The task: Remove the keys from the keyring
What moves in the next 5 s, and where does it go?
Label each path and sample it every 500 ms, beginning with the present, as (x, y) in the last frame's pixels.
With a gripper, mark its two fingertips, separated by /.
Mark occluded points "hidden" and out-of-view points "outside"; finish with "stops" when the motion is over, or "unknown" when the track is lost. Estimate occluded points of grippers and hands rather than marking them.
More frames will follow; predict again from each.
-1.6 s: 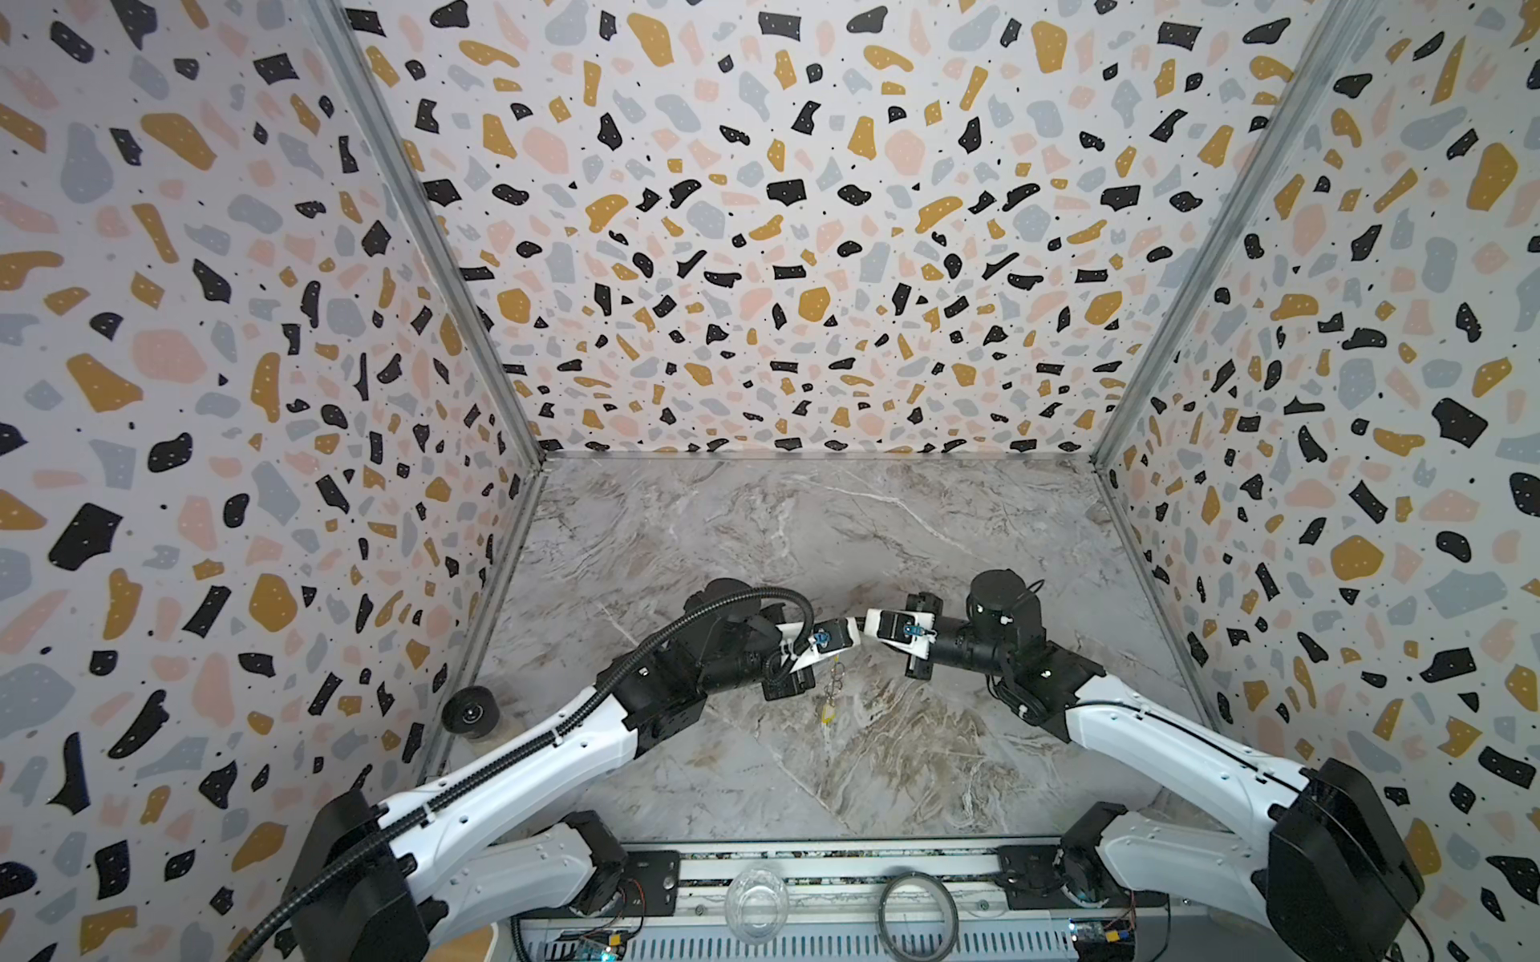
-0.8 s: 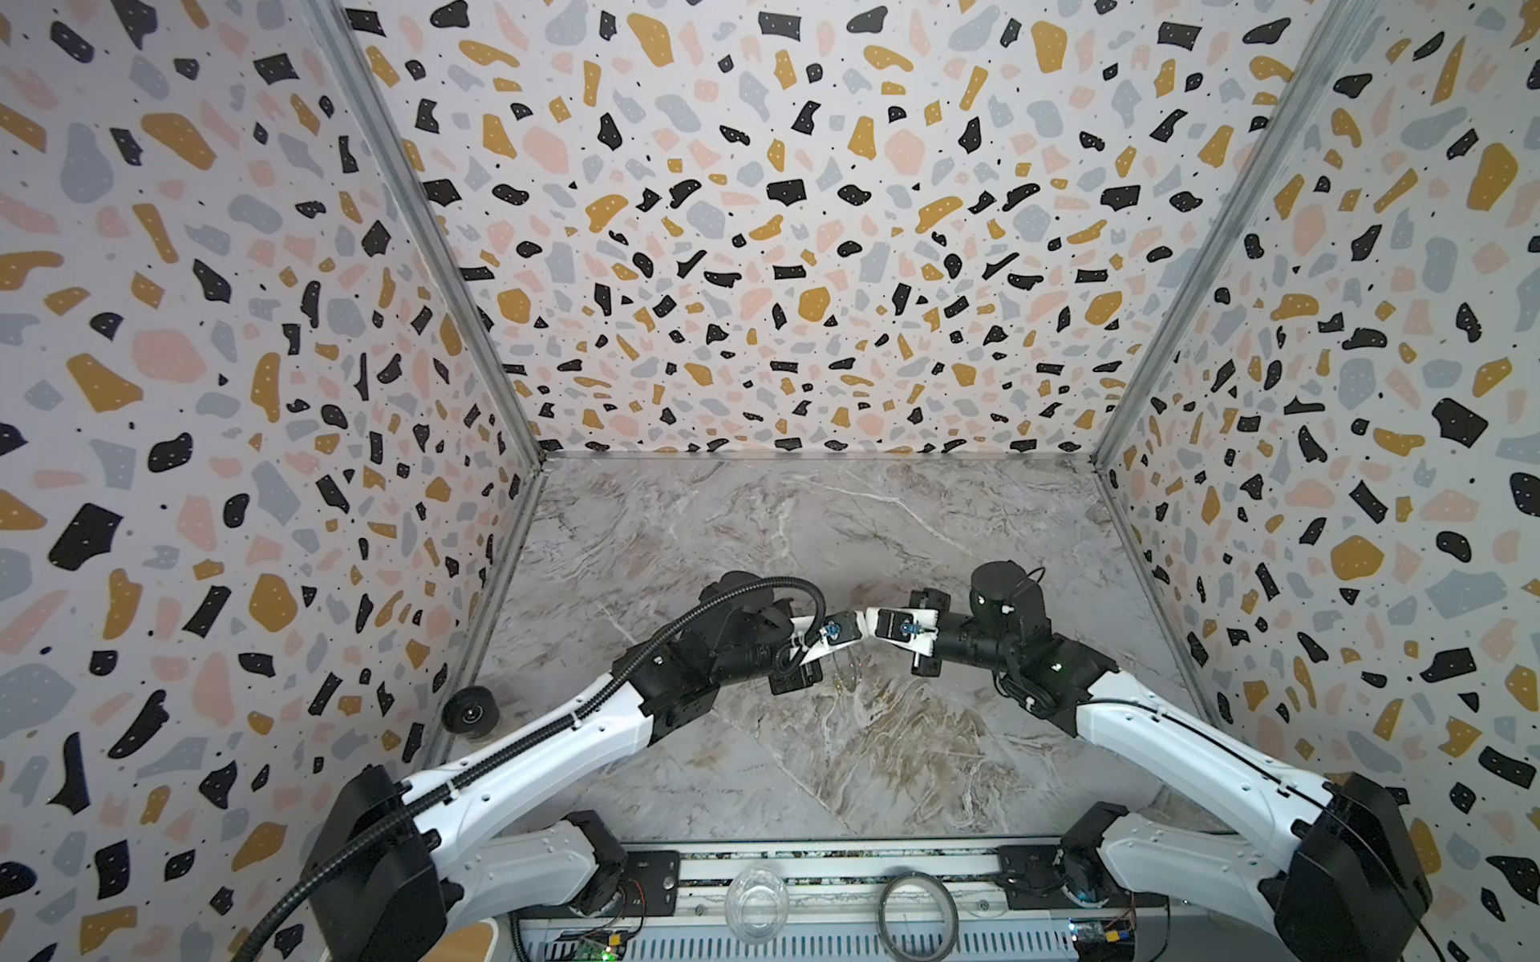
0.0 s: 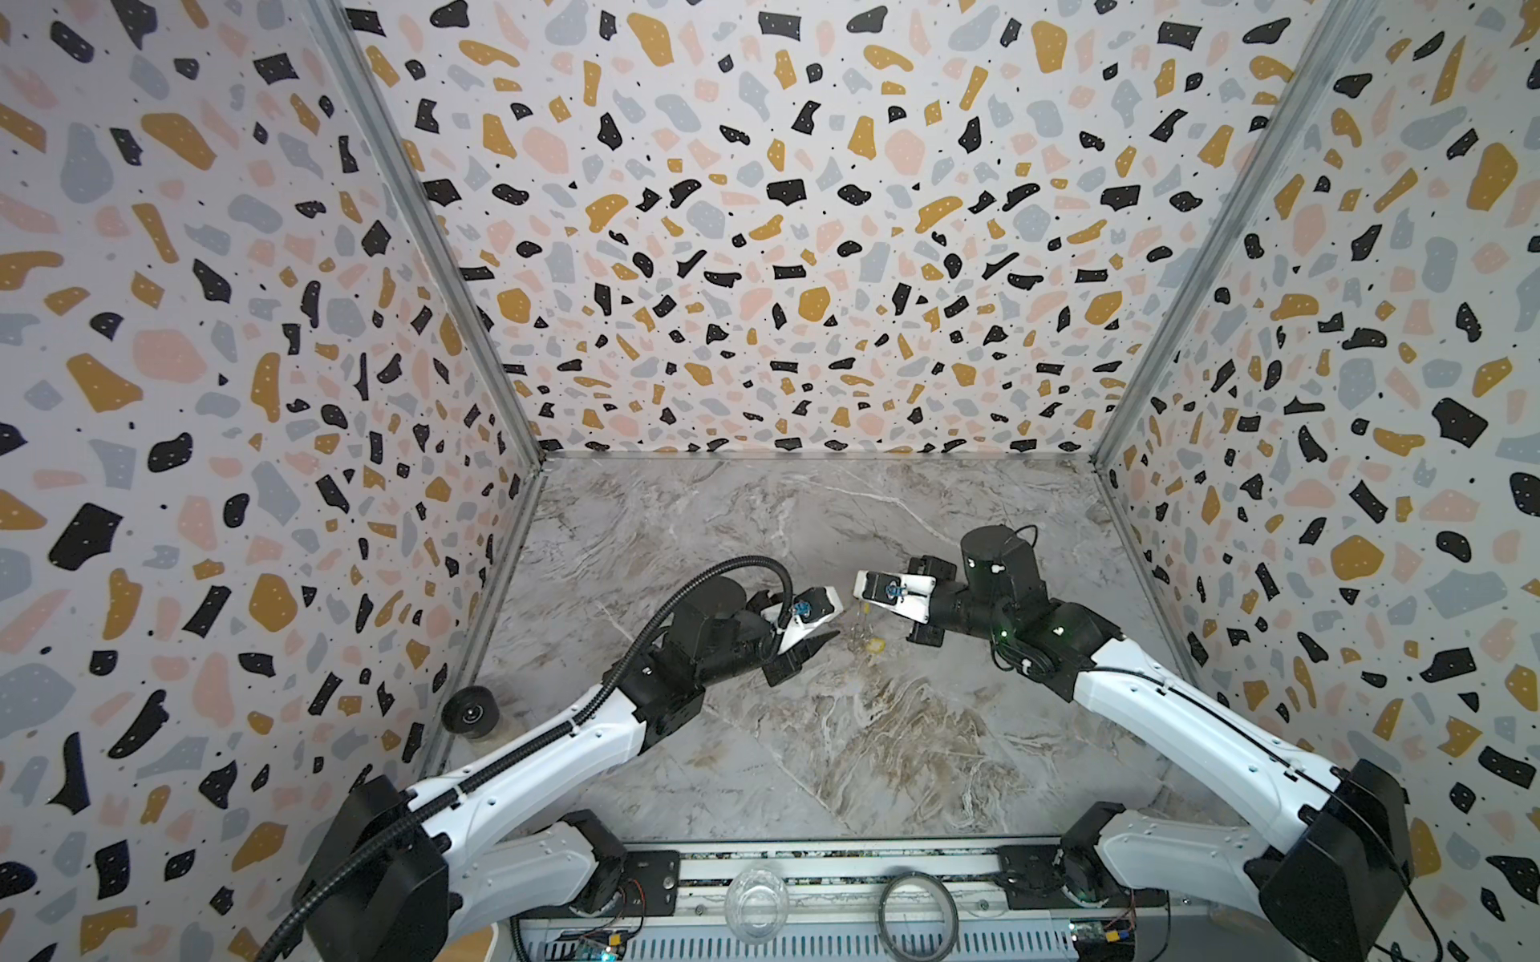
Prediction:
robot's left gripper: (824, 606)/(836, 633) (829, 596)/(843, 623) (830, 572)/(845, 600) (827, 559)/(846, 584) (829, 574)/(854, 602) (852, 596)/(875, 625) (858, 599)/(882, 626) (856, 594)/(881, 618) (841, 583)/(866, 608) (822, 552)/(842, 577) (825, 546)/(843, 569)
robot's right gripper: (869, 590)/(870, 587) (874, 591)/(875, 589) (878, 570)/(878, 567) (868, 559)/(868, 556) (872, 562)/(873, 560) (878, 559)/(878, 557) (880, 560)/(881, 557) (882, 563)/(883, 560) (888, 563)/(889, 560) (878, 559)/(878, 557) (867, 553)/(867, 551)

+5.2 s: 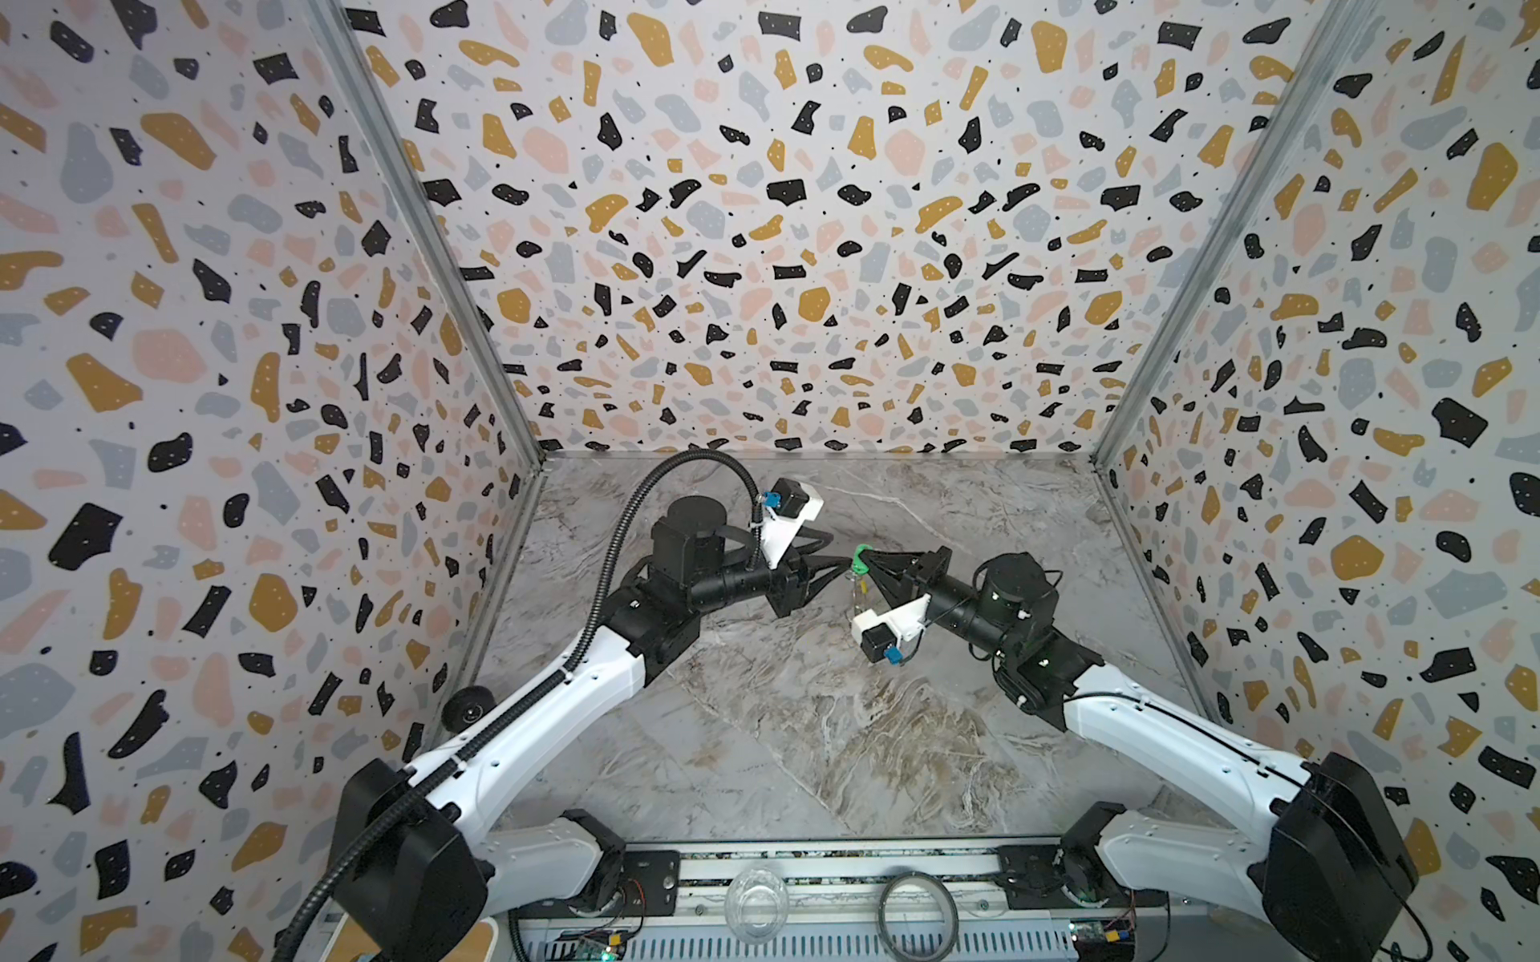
small yellow key: (859, 645) (825, 630) (825, 642) hidden (842, 654) hidden (845, 633) (847, 642) (854, 640) hidden hidden
robot's left gripper: (832, 539)/(849, 562) (835, 545)/(849, 563) (841, 547)/(853, 563) (848, 555)/(855, 567) (842, 543)/(854, 561) (818, 548)/(839, 574) (803, 580)/(826, 605) (817, 589)/(839, 615) (827, 617)/(849, 645) (847, 621)/(871, 649) (849, 599)/(874, 620)

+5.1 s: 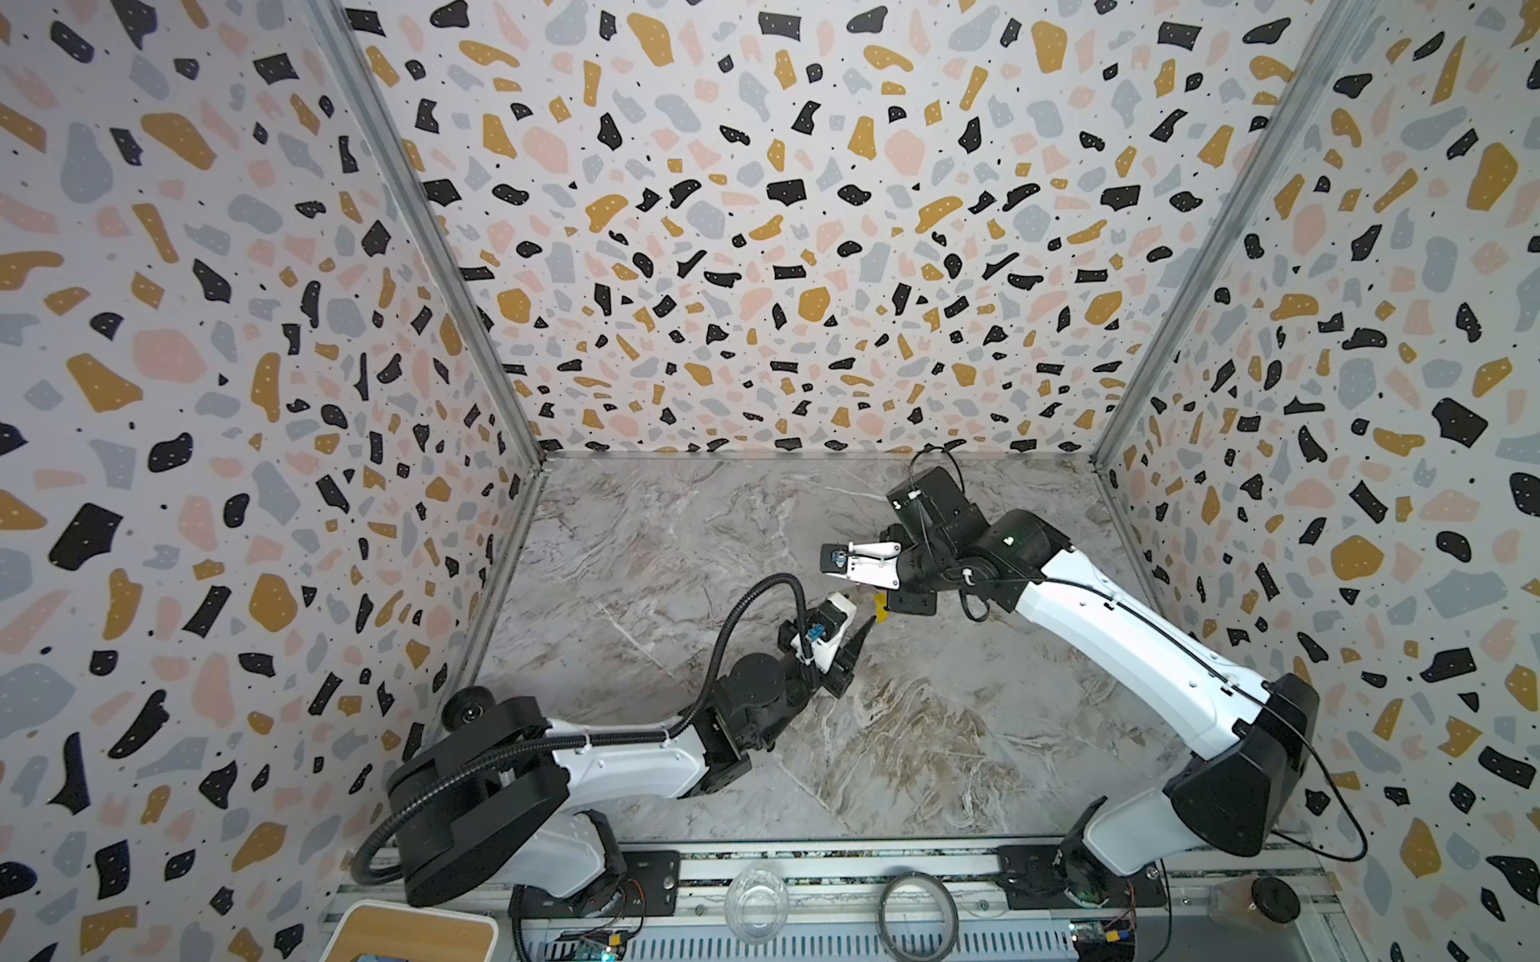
robot's left gripper: (849, 599)/(873, 618) (852, 585)/(872, 597) (850, 585)/(870, 596) (855, 603)/(878, 620) (868, 613)/(891, 632) (862, 599)/(887, 614) (858, 591)/(884, 604) (861, 582)/(882, 590) (860, 582)/(873, 587) stops

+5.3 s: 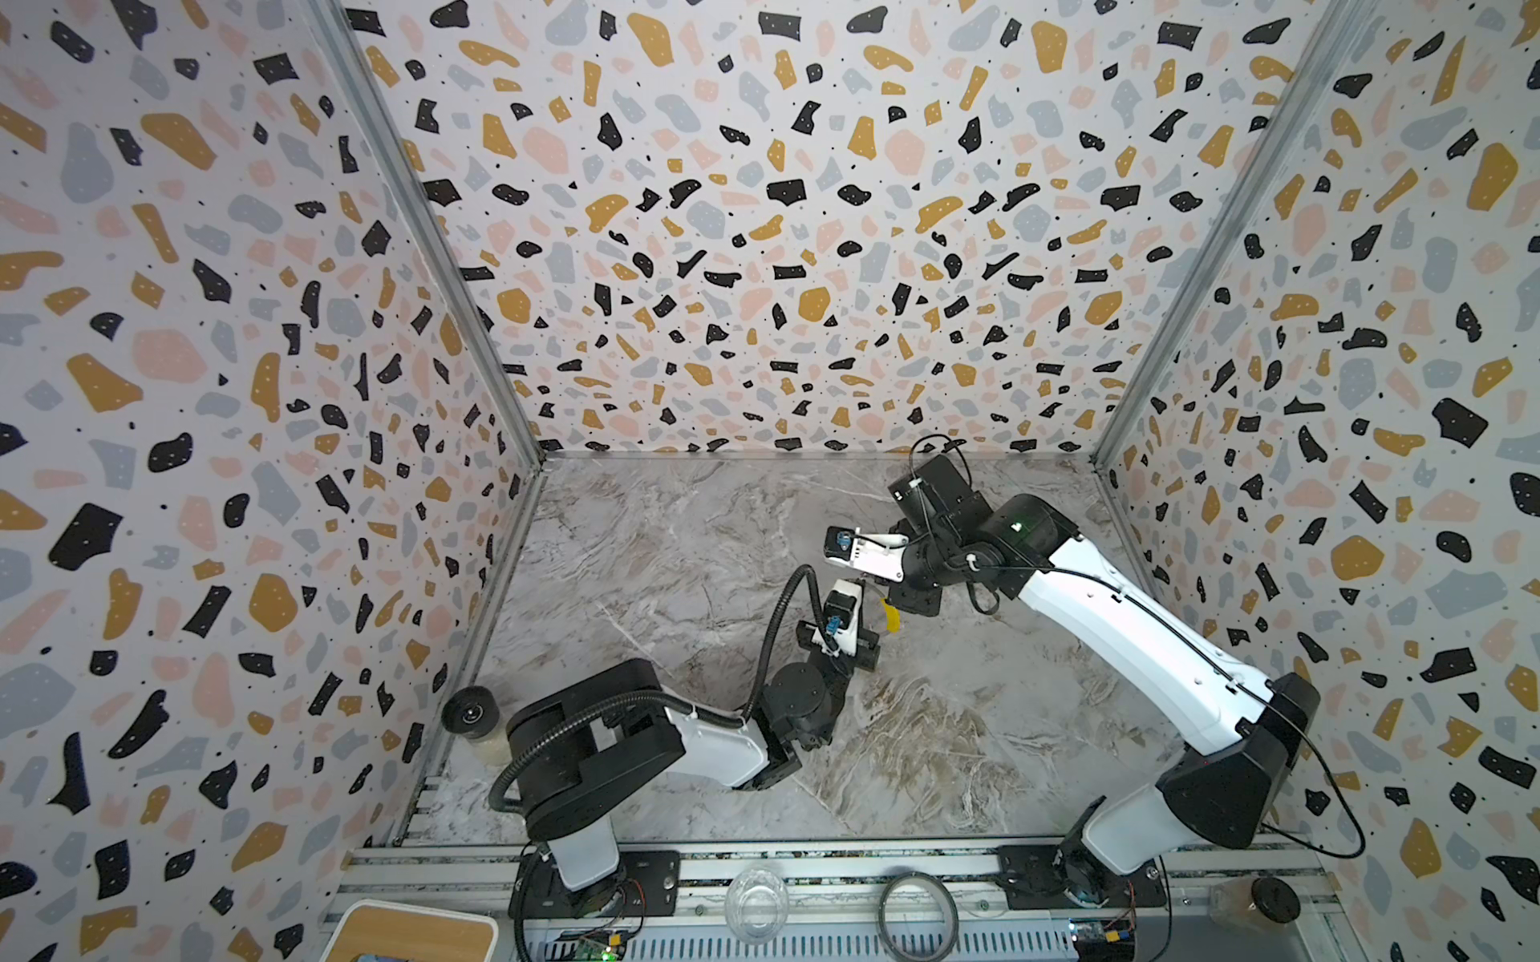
large metal keyring with yellow sleeve: (878, 601) (876, 606) (874, 611) (879, 617) (881, 626) (881, 630) stops
robot's left gripper: (862, 583)/(865, 584) (864, 590)/(865, 590) (862, 594)/(863, 594) (869, 596)/(869, 597) (876, 600)/(876, 601) (874, 598)/(875, 599) (874, 606)/(875, 607) stops

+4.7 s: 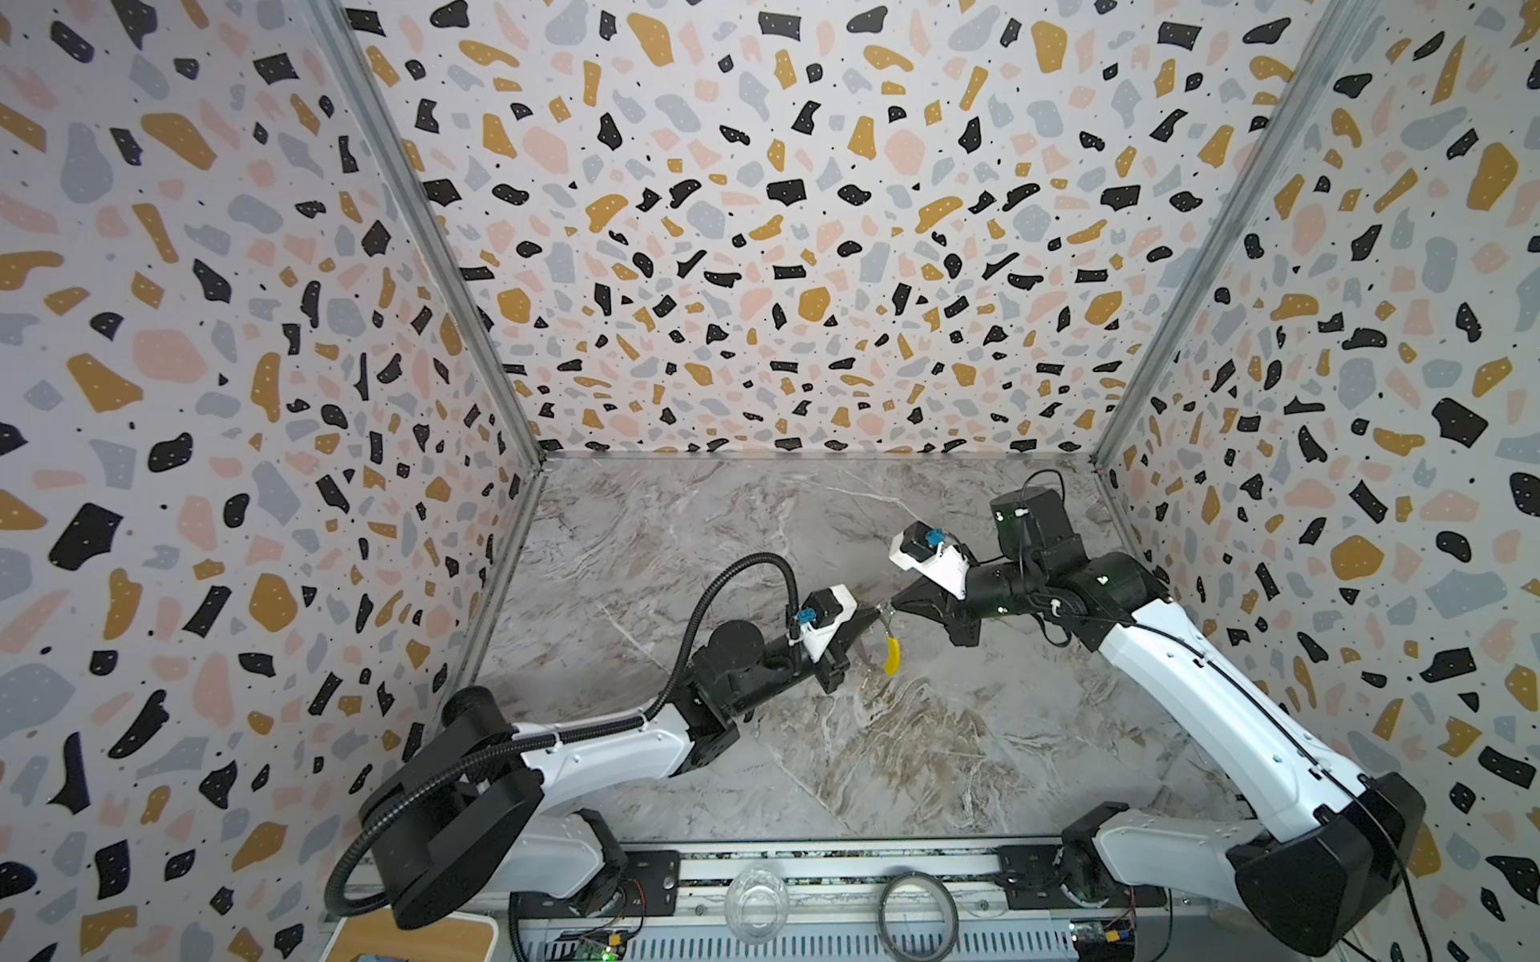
robot's left gripper: (877, 612)/(877, 613) (880, 610)/(880, 611) (890, 602)/(890, 603) (898, 608)/(898, 608) (899, 604)/(900, 607) (896, 584)/(904, 605) (897, 595)/(901, 610) (900, 603)/(902, 610) (905, 598)/(905, 599) (898, 587)/(898, 588) (899, 583)/(899, 584)
robot's right gripper: (896, 602)/(896, 602) (896, 603)/(896, 602) (911, 601)/(915, 582) (904, 603)/(905, 594) (906, 603)/(906, 601) (908, 606)/(908, 605) (909, 608)/(909, 607) (910, 610)/(910, 609) (918, 599)/(919, 585) (930, 607)/(935, 586) (913, 611)/(921, 585)

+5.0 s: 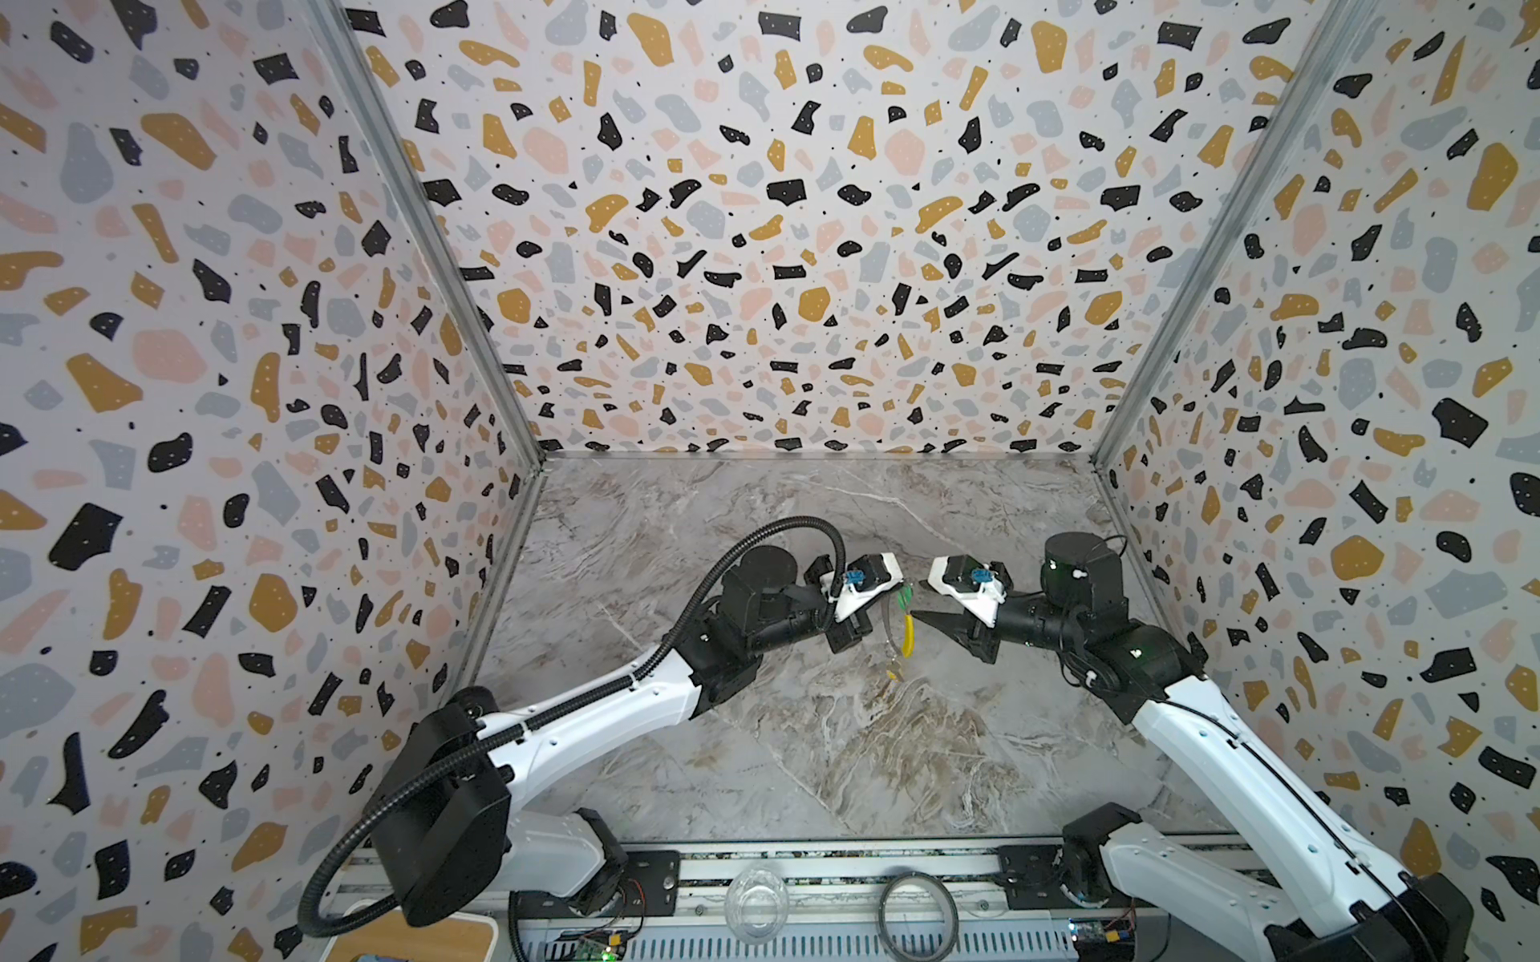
green-capped key: (905, 599) (907, 592) (910, 580) (907, 582) (898, 576) (888, 571) (889, 571) (900, 575) stops
robot's left gripper: (899, 583)/(899, 584) (901, 577)/(901, 578) (902, 566)/(902, 567) (903, 557)/(903, 558) stops
robot's right gripper: (913, 611)/(921, 585) (905, 589)/(910, 575) (908, 576)/(908, 576) (904, 578)/(904, 578) (901, 584)/(901, 584) (919, 581)/(919, 581) (919, 584)/(922, 574) (893, 596)/(901, 569) (901, 569)/(902, 567) (900, 571)/(901, 569) (885, 574)/(886, 572)

